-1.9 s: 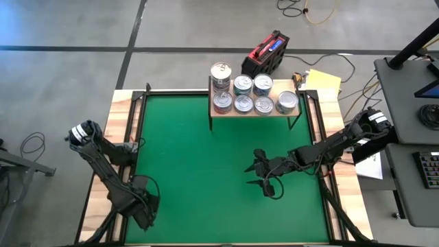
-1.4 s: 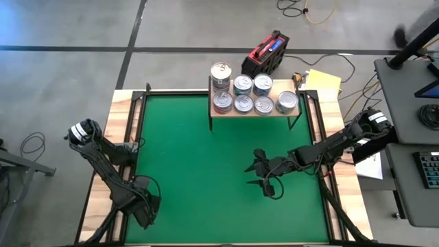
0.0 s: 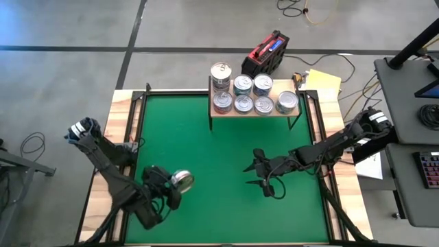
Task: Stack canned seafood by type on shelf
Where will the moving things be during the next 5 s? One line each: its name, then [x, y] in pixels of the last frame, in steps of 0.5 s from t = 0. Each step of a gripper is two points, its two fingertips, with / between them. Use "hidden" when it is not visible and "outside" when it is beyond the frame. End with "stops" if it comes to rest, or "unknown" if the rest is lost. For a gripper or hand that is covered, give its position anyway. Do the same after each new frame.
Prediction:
short seafood can with gold pull-tab lid: [182, 182] [208, 174] [217, 171] [221, 168] [223, 164] [225, 163] [225, 165] [226, 167] [226, 168] [227, 165] [228, 162]
robot's left gripper: [174, 177]/[180, 183] [202, 168]/[206, 175] [215, 166]/[217, 171] [216, 167]/[217, 167] [219, 163]/[220, 162] [220, 162]/[221, 161] [221, 164]/[222, 164] [222, 165]/[222, 165] [222, 166]/[222, 166] [222, 165]/[222, 166] [222, 162]/[223, 164]
robot's right gripper: [245, 182]/[243, 173] [249, 181]/[247, 171] [251, 177]/[251, 167] [250, 176]/[249, 168] [244, 174]/[243, 169] [240, 173]/[239, 167] [234, 174]/[231, 168] [231, 171]/[228, 165] [230, 169]/[228, 167] [231, 168]/[229, 165] [231, 164]/[230, 162]

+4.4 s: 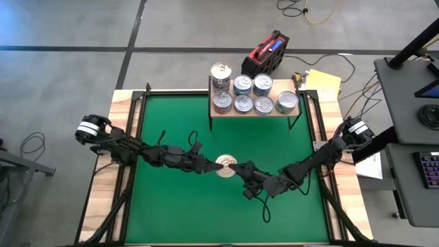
short seafood can with gold pull-tab lid: [226, 166] [228, 163] [228, 159] [232, 146] [234, 131] [231, 105] [227, 80] [226, 71] stops
robot's left gripper: [222, 166]/[222, 167] [222, 163]/[223, 164] [222, 163]/[222, 166] [221, 165]/[219, 171] [212, 153]/[213, 163] [205, 142]/[209, 154] [201, 132]/[207, 144] [201, 132]/[207, 144] stops
robot's right gripper: [230, 169]/[229, 166] [231, 165]/[230, 163] [232, 162]/[231, 159] [236, 153]/[235, 149] [236, 138]/[238, 133] [236, 110]/[237, 104] [230, 87]/[232, 80] [228, 75]/[229, 68] [230, 75]/[231, 67] [230, 78]/[229, 70] [229, 79]/[228, 70]

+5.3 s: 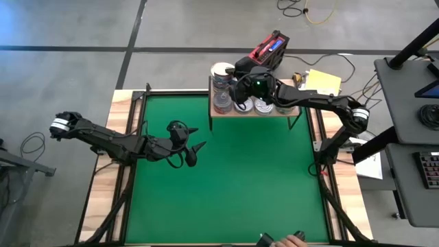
robot's left gripper: [199, 129]/[206, 141] [199, 129]/[206, 141] [199, 129]/[206, 141] [199, 129]/[206, 142] [199, 129]/[206, 142] [199, 129]/[206, 142] [199, 129]/[206, 141] [199, 129]/[206, 141] [207, 110]/[212, 122] [223, 95]/[223, 96] [218, 81]/[218, 81]
robot's right gripper: [226, 79]/[226, 71] [225, 79]/[225, 70] [226, 78]/[227, 66] [227, 74]/[229, 63] [228, 75]/[229, 64] [229, 76]/[230, 64] [229, 75]/[231, 62] stops

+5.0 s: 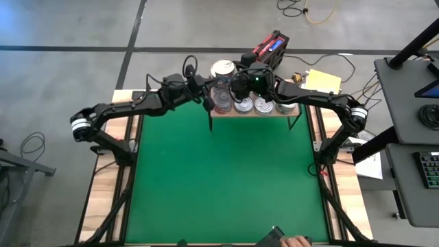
robot's left gripper: [218, 81]/[218, 81] [221, 80]/[221, 80] [224, 77]/[224, 77] [219, 77]/[219, 77] [217, 78]/[217, 78] [217, 79]/[217, 79] [220, 107]/[220, 107] [215, 144]/[215, 144] [207, 155]/[207, 155] [185, 149]/[185, 149] [176, 146]/[176, 146]
robot's right gripper: [231, 75]/[233, 63] [230, 75]/[232, 64] [231, 75]/[232, 63] [231, 75]/[232, 64] [229, 79]/[230, 66] [228, 81]/[229, 68] [240, 105]/[240, 93] [243, 135]/[242, 124] [247, 161]/[242, 151] [265, 158]/[260, 147] [277, 158]/[272, 146]

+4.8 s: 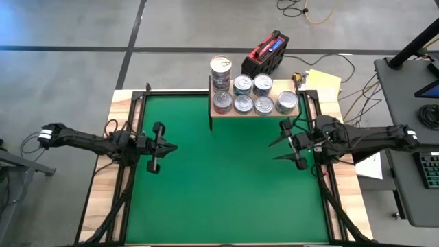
robot's left gripper: [178, 148]/[178, 148] [175, 146]/[175, 146] [175, 146]/[175, 146] [168, 143]/[168, 143] [165, 143]/[165, 143] [168, 145]/[168, 145] [168, 145]/[168, 145] [169, 145]/[169, 145] stops
robot's right gripper: [273, 158]/[268, 147] [280, 156]/[276, 145] [289, 155]/[286, 144] [291, 154]/[288, 143] [291, 155]/[288, 144] [287, 158]/[284, 147] [284, 158]/[282, 147] [283, 160]/[280, 149] stops

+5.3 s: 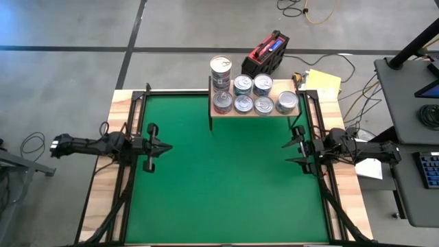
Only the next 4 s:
robot's left gripper: [172, 147]/[172, 147] [174, 148]/[174, 148] [176, 150]/[176, 150] [177, 150]/[177, 150] stops

